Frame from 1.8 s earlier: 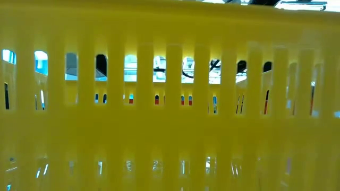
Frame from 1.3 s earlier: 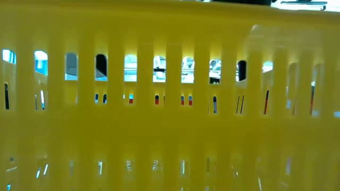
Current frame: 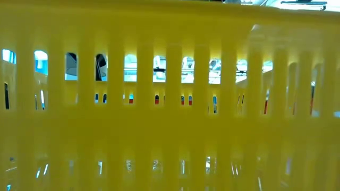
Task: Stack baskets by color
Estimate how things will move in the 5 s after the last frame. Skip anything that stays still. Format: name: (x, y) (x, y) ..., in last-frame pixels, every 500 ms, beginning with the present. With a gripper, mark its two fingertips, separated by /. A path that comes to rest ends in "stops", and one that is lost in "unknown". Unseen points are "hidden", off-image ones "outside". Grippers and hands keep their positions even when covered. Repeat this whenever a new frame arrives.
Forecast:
right gripper: (200, 52)/(203, 52) (164, 75)/(169, 75) (137, 86)/(148, 90) (145, 86)/(159, 92) (169, 89)/(176, 91) (173, 89)/(178, 89) (173, 84)/(178, 84) (174, 81)/(178, 81) (176, 86)/(180, 86) (176, 86)/(180, 86) (170, 91)/(177, 91)

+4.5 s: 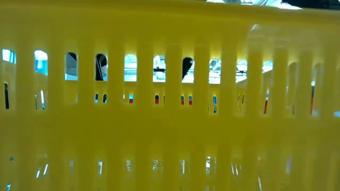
red plastic basket: (165, 113) (165, 113) (165, 113) (168, 110) (178, 97) (197, 80) (226, 76) (268, 78) (292, 86) (301, 98) (302, 103)
right gripper: (176, 86)/(180, 86) (170, 91)/(177, 91) (164, 98)/(174, 99) (173, 101)/(180, 101) (189, 90)/(192, 90) (211, 72)/(215, 72) (241, 67)/(245, 67) (275, 69)/(278, 69) (293, 77)/(296, 77) (299, 88)/(302, 88) (299, 93)/(303, 93)

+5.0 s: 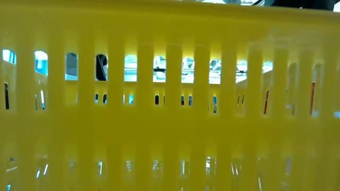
yellow plastic basket: (170, 101) (170, 101) (170, 101) (170, 101) (170, 101) (170, 101) (170, 101) (166, 103) (155, 112) (176, 103) (194, 78)
red plastic basket: (302, 103) (304, 114) stops
left gripper: (108, 89)/(106, 88) (107, 84)/(105, 83) (102, 60)/(98, 60) (99, 46)/(92, 46) (99, 42)/(89, 42) (100, 44)/(90, 44) (110, 61)/(99, 61) (125, 95)/(114, 95) (124, 108)/(119, 108) (157, 97)/(154, 97) (177, 70)/(174, 71)
right gripper: (299, 93)/(303, 93) (292, 88)/(300, 88) (279, 69)/(283, 69) (277, 68)/(280, 68) (274, 68)/(277, 68) (271, 68)/(274, 68) (270, 68)/(272, 68) (268, 67)/(271, 68) (266, 67)/(270, 68) (261, 65)/(267, 68) (249, 58)/(255, 61)

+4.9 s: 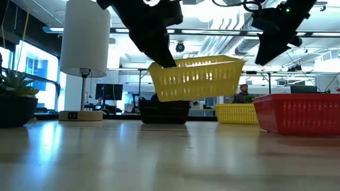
yellow plastic basket: (195, 79) (186, 77) (174, 84) (173, 85) (173, 86) (172, 87) (172, 88) (181, 82) (178, 81) (183, 86) (194, 93)
left gripper: (177, 71)/(174, 71) (175, 70)/(173, 72) (167, 74)/(165, 77) (165, 76)/(162, 77) (165, 75)/(162, 77) (165, 76)/(162, 77) (164, 76)/(161, 77) (173, 71)/(170, 72) (174, 71)/(171, 72) (172, 72)/(169, 74) (161, 76)/(158, 79)
right gripper: (256, 63)/(262, 66) (222, 37)/(227, 41) (199, 30)/(203, 34) (188, 55)/(192, 58) (185, 67)/(188, 69) (185, 69)/(188, 72) (186, 71)/(189, 73) (188, 73)/(191, 75) (189, 74)/(193, 75) (195, 78)/(199, 80) (208, 85)/(211, 86)

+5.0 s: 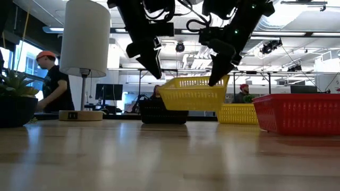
yellow plastic basket: (194, 93) (206, 84) (218, 75) (226, 72) (230, 78) (233, 84) (236, 97) (237, 103) (238, 109) stops
left gripper: (161, 76)/(158, 79) (151, 72)/(148, 74) (141, 67)/(139, 69) (135, 65)/(132, 67) (134, 67)/(131, 69) stops
right gripper: (208, 85)/(211, 86) (219, 76)/(222, 77) (230, 67)/(233, 68) (238, 64)/(240, 65) (240, 71)/(243, 72) (242, 78)/(245, 79) (246, 90)/(249, 90) (247, 97)/(250, 97) (246, 98)/(250, 100) (248, 92)/(252, 94) (248, 79)/(252, 80)

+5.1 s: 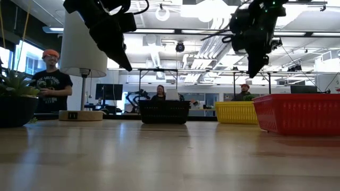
red plastic basket: hidden hidden hidden hidden hidden hidden (336, 109) (327, 74) (314, 49) (306, 59) (304, 68)
right gripper: (248, 76)/(252, 77) (258, 68)/(261, 69) (288, 64)/(293, 66) (324, 62)/(330, 64) outside outside outside outside (319, 39)/(324, 39) (293, 51)/(297, 51) (285, 60)/(289, 61)

